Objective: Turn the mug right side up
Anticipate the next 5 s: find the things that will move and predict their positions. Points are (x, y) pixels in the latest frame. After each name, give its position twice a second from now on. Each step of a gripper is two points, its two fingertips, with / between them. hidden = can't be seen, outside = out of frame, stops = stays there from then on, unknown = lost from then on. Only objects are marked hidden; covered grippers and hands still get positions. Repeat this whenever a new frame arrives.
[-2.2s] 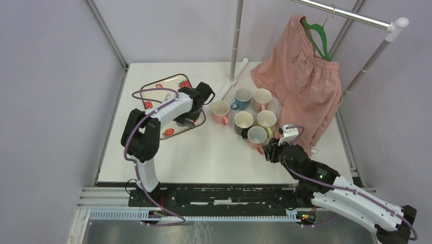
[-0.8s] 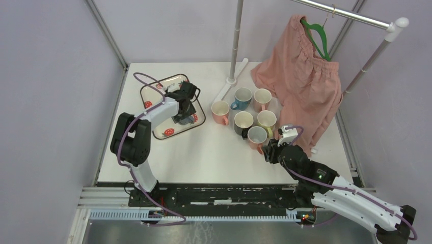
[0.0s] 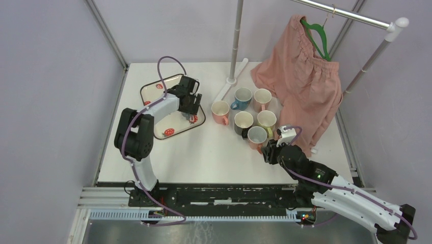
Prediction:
grey-blue mug: (185, 112) (185, 111) (184, 110) (184, 110) (184, 110) (184, 110) (184, 109) (183, 109) (187, 104) (192, 100) (194, 102)
robot's left gripper: (179, 109)/(193, 112) (179, 111)/(195, 113) (181, 114)/(193, 114) (182, 116)/(192, 116) (180, 112)/(190, 111) (183, 112)/(188, 112) (184, 112)/(186, 112) (181, 115)/(184, 115) (183, 110)/(186, 110) (192, 107)/(193, 107) (196, 111)/(197, 111)
robot's right gripper: (261, 148)/(267, 146) (261, 148)/(267, 147) (261, 148)/(267, 147) (261, 148)/(266, 147) (261, 148)/(266, 147) (261, 148)/(266, 147) (262, 148)/(266, 147) (262, 148)/(266, 147) (261, 147)/(265, 146) (249, 142)/(254, 140) (232, 136)/(236, 134)

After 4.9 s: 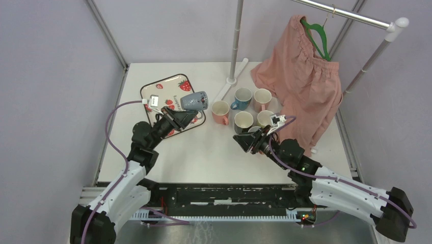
grey-blue mug: (194, 102) (193, 102) (200, 105) (202, 107) (203, 109) (203, 109) (205, 111) (213, 110) (225, 118) (229, 128) (228, 130)
robot's left gripper: (196, 111)/(197, 111) (196, 112)/(196, 112) (203, 115)/(203, 115) (206, 118)/(206, 118) (205, 118)/(205, 119) (206, 119)/(206, 119) (206, 119)/(206, 119) (207, 120)/(207, 123) (192, 121)/(202, 119) (168, 126)/(185, 121) (162, 127)/(180, 123)
robot's right gripper: (234, 136)/(238, 134) (214, 128)/(217, 125) (202, 126)/(205, 122) (202, 126)/(204, 123) (204, 124)/(205, 123) (203, 125)/(204, 124) (204, 124)/(204, 124) (210, 126)/(211, 125) (223, 125)/(224, 125) (231, 140)/(233, 140) (230, 141)/(232, 141)

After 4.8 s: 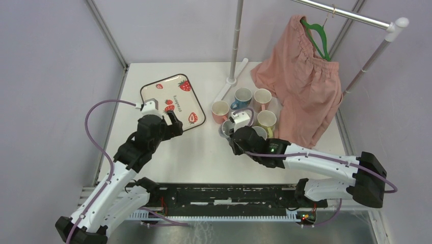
robot's right gripper: (231, 142)/(233, 141) (228, 142)/(230, 141) (228, 144)/(229, 143) (230, 144)/(232, 143) (232, 145)/(233, 144) (233, 145)/(234, 144) (233, 146)/(234, 145) (232, 147)/(235, 145) (231, 147)/(235, 144) (230, 138)/(238, 133) (251, 133)/(270, 125)

